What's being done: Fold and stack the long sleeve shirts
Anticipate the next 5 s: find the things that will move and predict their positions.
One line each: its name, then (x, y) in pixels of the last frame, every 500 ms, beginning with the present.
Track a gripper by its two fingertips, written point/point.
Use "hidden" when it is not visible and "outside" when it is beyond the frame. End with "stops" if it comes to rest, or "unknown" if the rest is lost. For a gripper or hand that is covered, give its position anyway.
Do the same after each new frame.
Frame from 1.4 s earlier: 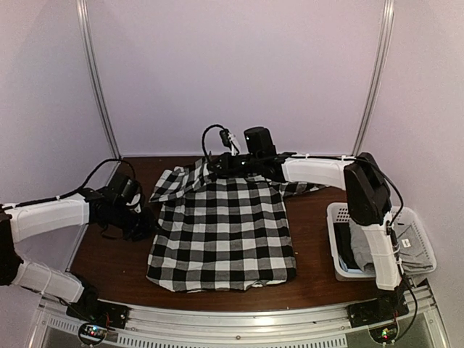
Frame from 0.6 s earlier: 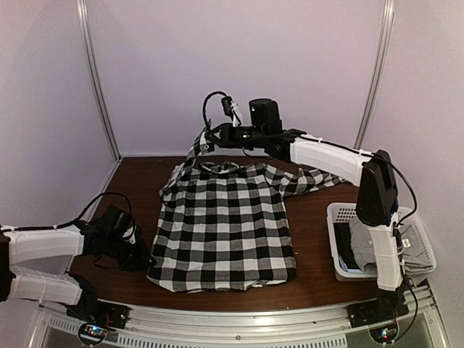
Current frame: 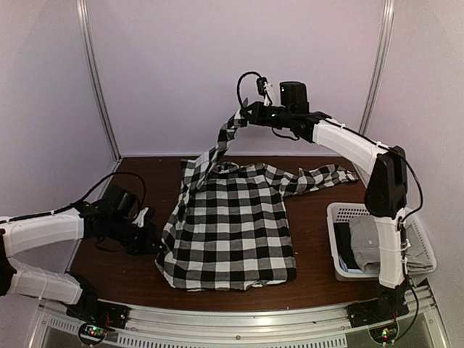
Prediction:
black and white plaid shirt: (232, 218) (237, 218) (242, 219) (246, 219) (246, 221) stops
left gripper: (163, 251)/(164, 248) (181, 257)/(183, 253) (199, 262)/(202, 259) (216, 268)/(221, 264) (223, 262)/(232, 259) (228, 279)/(235, 275) (233, 250)/(239, 246) (214, 190)/(219, 185) (222, 193)/(227, 189) (216, 187)/(221, 181) (209, 181)/(214, 172)
right gripper: (241, 112)/(243, 115) (249, 117)/(250, 121) (256, 122)/(258, 126) (264, 127)/(265, 131) (264, 143)/(266, 147) (266, 148)/(268, 152) (266, 150)/(268, 154) (268, 146)/(269, 150) (257, 153)/(259, 156) (238, 184)/(240, 187) (218, 218)/(221, 221)

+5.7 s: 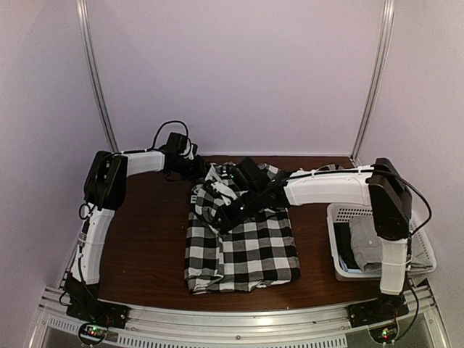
left gripper: (203, 176)/(208, 170) (203, 169)/(207, 164) (196, 170)/(199, 165) (196, 166)/(199, 162) (205, 173)/(209, 168) (214, 179)/(219, 174) (217, 172)/(221, 169) (204, 166)/(207, 163) (194, 181)/(198, 178) (192, 240)/(197, 235) (189, 256)/(193, 251)
right gripper: (215, 228)/(218, 231) (211, 235)/(215, 238) (210, 241)/(213, 244) (207, 242)/(212, 245) (210, 242)/(216, 246) (214, 242)/(219, 246) (215, 246)/(221, 250) (209, 234)/(215, 240) (209, 220)/(215, 225) (222, 198)/(226, 204) (227, 189)/(230, 195)

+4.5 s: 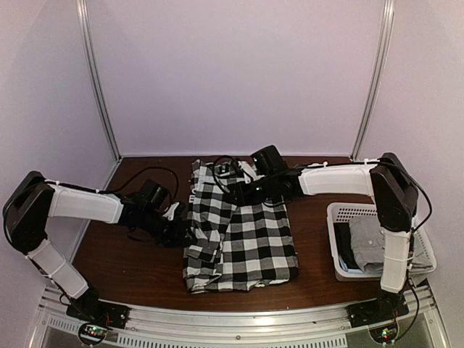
black and white plaid shirt: (245, 223) (245, 224) (245, 225) (235, 233) (226, 239) stops
left gripper: (192, 244)/(196, 239) (189, 257)/(193, 252) (186, 270)/(190, 265) (168, 277)/(172, 273) (159, 269)/(164, 264) (172, 249)/(178, 244) (184, 250)/(189, 246) (186, 252)/(191, 249) (187, 252)/(192, 249) stops
right gripper: (223, 196)/(227, 202) (227, 189)/(230, 194) (230, 181)/(233, 186) (227, 179)/(231, 184) (223, 180)/(227, 185) (224, 182)/(229, 186) (233, 181)/(238, 186) (240, 165)/(243, 172) (219, 175)/(224, 181) (218, 190)/(222, 195) (222, 170)/(226, 174)

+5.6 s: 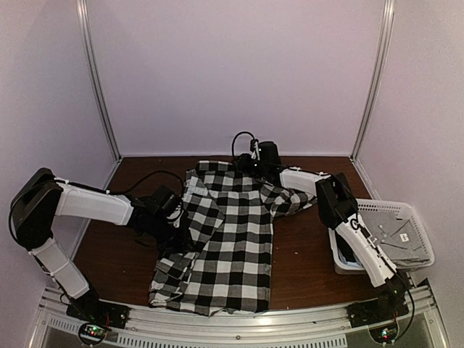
left gripper: (190, 252)/(195, 248) (191, 250)/(196, 247) (191, 249)/(196, 246) (192, 249)/(197, 246) (197, 242)/(202, 238) (200, 210)/(205, 206) (191, 213)/(197, 207) (176, 242)/(183, 237) (174, 254)/(182, 249) stops
right gripper: (235, 162)/(238, 167) (228, 144)/(232, 150) (208, 167)/(212, 172) (229, 168)/(233, 173) (237, 163)/(241, 169) (233, 161)/(237, 167) (217, 163)/(221, 170) (190, 185)/(194, 190) (196, 184)/(200, 189) (200, 183)/(205, 188) (201, 183)/(205, 188)

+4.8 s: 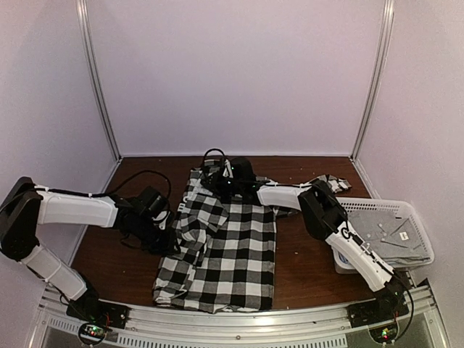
left gripper: (173, 256)/(181, 252) (175, 258)/(181, 254) (175, 257)/(181, 254) (176, 256)/(181, 253) (174, 255)/(179, 252) (167, 263)/(173, 260) (172, 249)/(179, 246) (184, 225)/(191, 221) (195, 193)/(203, 189) (202, 178)/(208, 173) (198, 179)/(202, 175)
right gripper: (201, 183)/(205, 188) (201, 183)/(205, 188) (201, 183)/(205, 188) (201, 183)/(205, 188) (201, 183)/(205, 188) (201, 183)/(205, 188) (204, 175)/(208, 181) (207, 165)/(212, 171) (223, 164)/(228, 171) (252, 188)/(257, 195) (257, 194)/(262, 200)

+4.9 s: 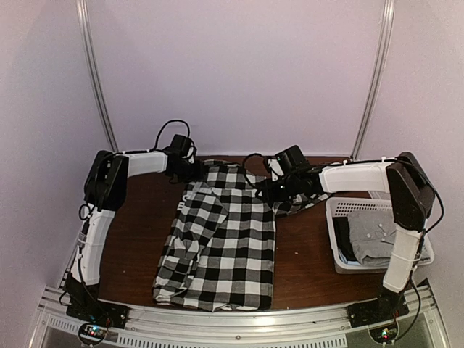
black and white plaid shirt: (229, 233) (226, 227) (224, 225) (223, 226) (222, 227) (222, 227) (221, 225) (221, 223) (218, 223) (215, 223) (211, 228)
left gripper: (201, 180)/(205, 176) (189, 176)/(193, 172) (185, 173)/(189, 169) (185, 170)/(190, 166) (189, 161)/(193, 157) (195, 161)/(199, 157) (194, 175)/(199, 171) (191, 173)/(197, 169) (188, 159)/(195, 154) (182, 153)/(190, 148) (179, 197)/(188, 192)
right gripper: (256, 194)/(261, 199) (259, 197)/(263, 202) (258, 221)/(262, 227) (254, 236)/(259, 242) (283, 206)/(289, 212) (321, 175)/(328, 181) (328, 178)/(334, 182) (327, 179)/(331, 183) (310, 167)/(313, 170) (272, 150)/(275, 154) (216, 196)/(220, 200)

